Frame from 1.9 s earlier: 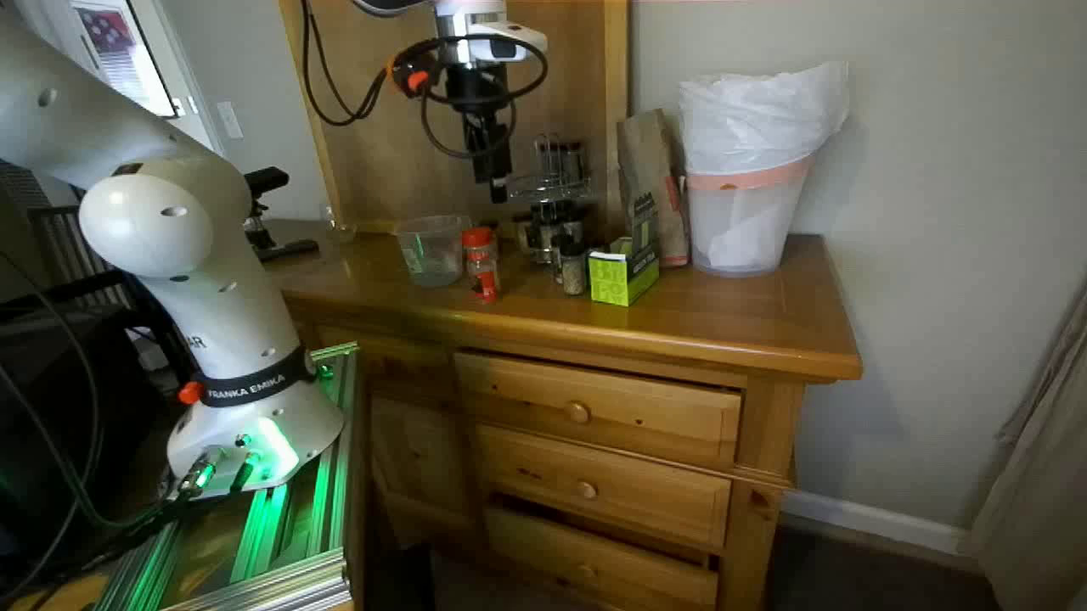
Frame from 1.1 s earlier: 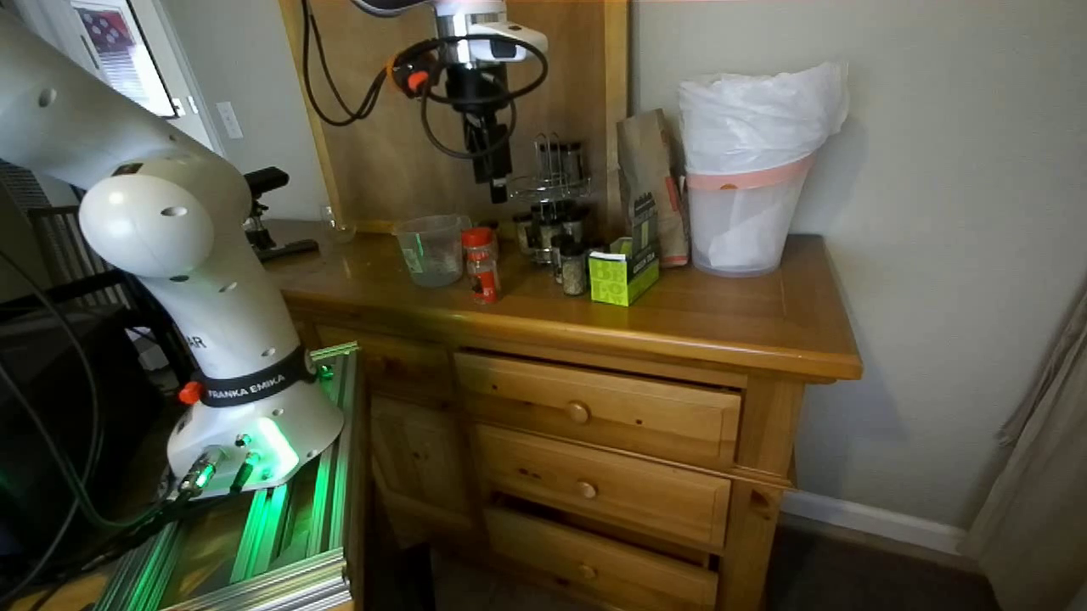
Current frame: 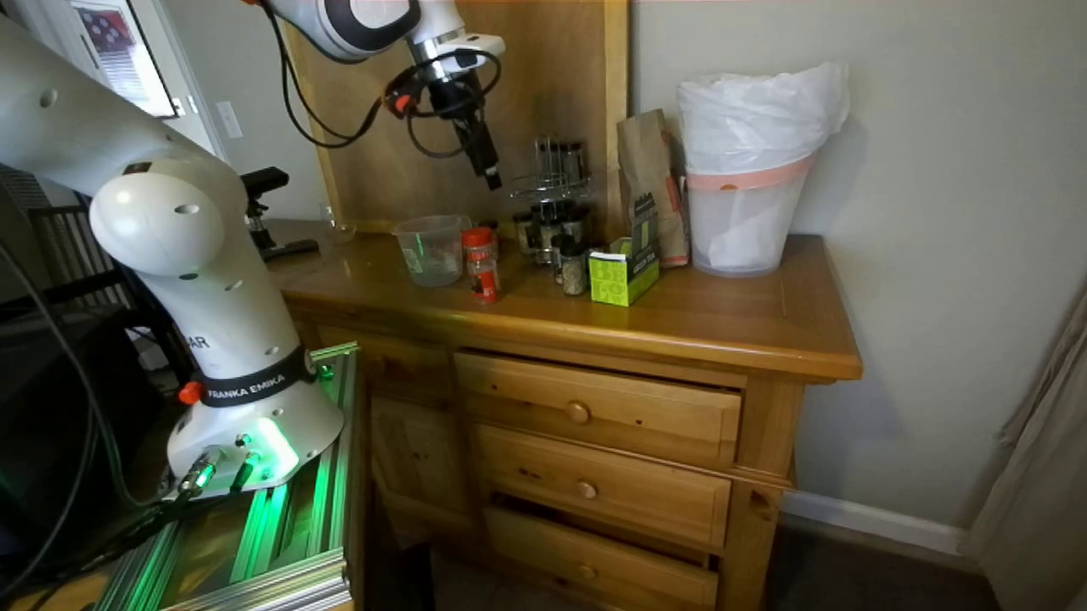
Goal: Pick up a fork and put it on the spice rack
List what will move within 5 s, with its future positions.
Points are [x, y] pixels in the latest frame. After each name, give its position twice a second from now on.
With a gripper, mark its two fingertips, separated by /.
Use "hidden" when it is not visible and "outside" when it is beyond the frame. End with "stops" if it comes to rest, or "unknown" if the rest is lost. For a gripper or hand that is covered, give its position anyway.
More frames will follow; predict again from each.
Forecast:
gripper: [497, 187]/[485, 176] [529, 181]/[511, 169] [530, 182]/[513, 170] [555, 176]/[525, 167] [617, 192]/[580, 187] [632, 193]/[592, 191] [625, 193]/[584, 192] [638, 203]/[596, 202] [646, 220]/[608, 218] [654, 230]/[622, 229] [645, 233]/[637, 233]

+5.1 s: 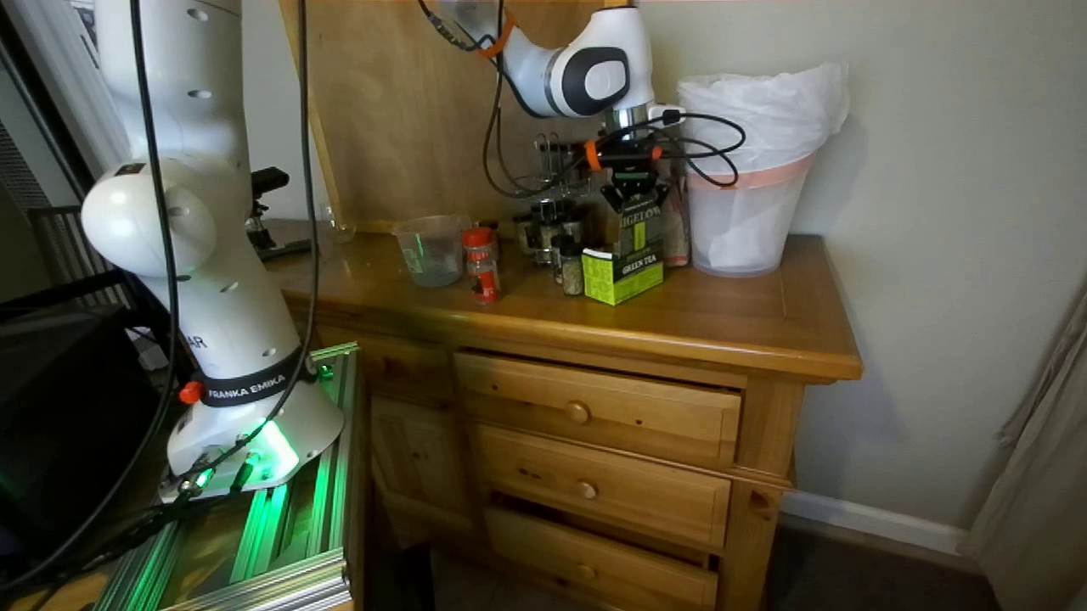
metal fork: hidden [622, 210] [605, 181] [567, 139] [551, 136] [556, 124] [549, 135] [543, 138] [550, 139] [556, 149] [556, 161]
gripper: [645, 233]/[638, 233] [640, 215]/[632, 215] [620, 156]/[612, 157] [578, 111]/[570, 110] [558, 111]/[550, 110] [574, 92]/[567, 90] [548, 95]/[540, 93] [548, 103]/[540, 102] [559, 83]/[551, 82] [565, 102]/[556, 101] [567, 116]/[559, 115]

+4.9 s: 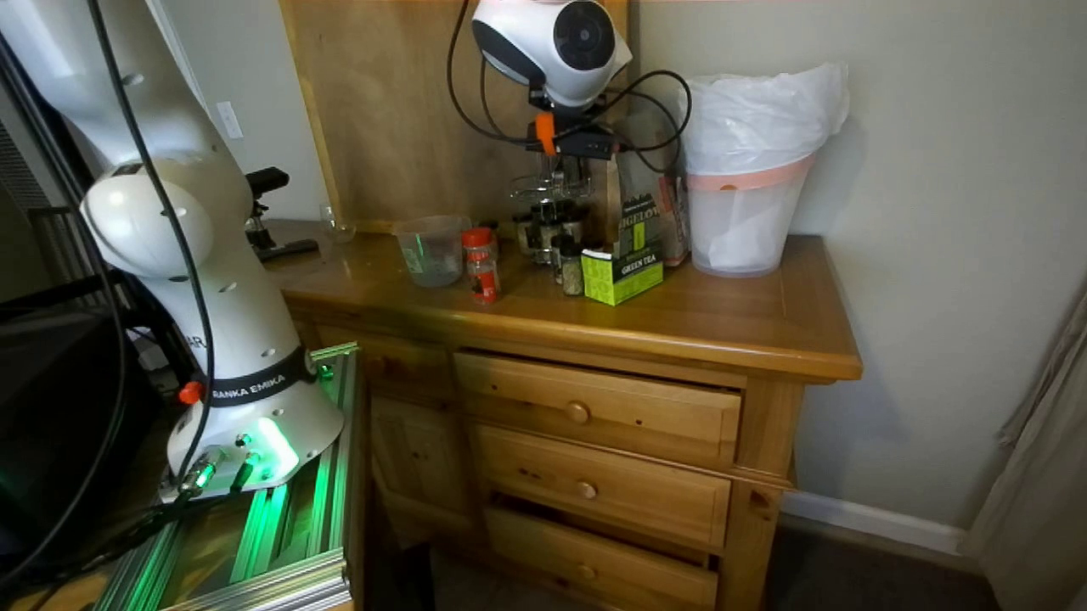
metal fork: [559, 163] [541, 151] [523, 139] [513, 144] [535, 149] [544, 150] [537, 150] [530, 151] [526, 160] [526, 172] [530, 182]
gripper: [566, 116]/[558, 115] [573, 103]/[564, 103] [531, 99]/[523, 99] [496, 115]/[488, 115] [527, 118]/[520, 121] [545, 135]/[538, 138] [534, 130]/[527, 132] [519, 122]/[512, 124] [512, 141]/[505, 142] [509, 150]/[501, 152] [526, 133]/[499, 142]

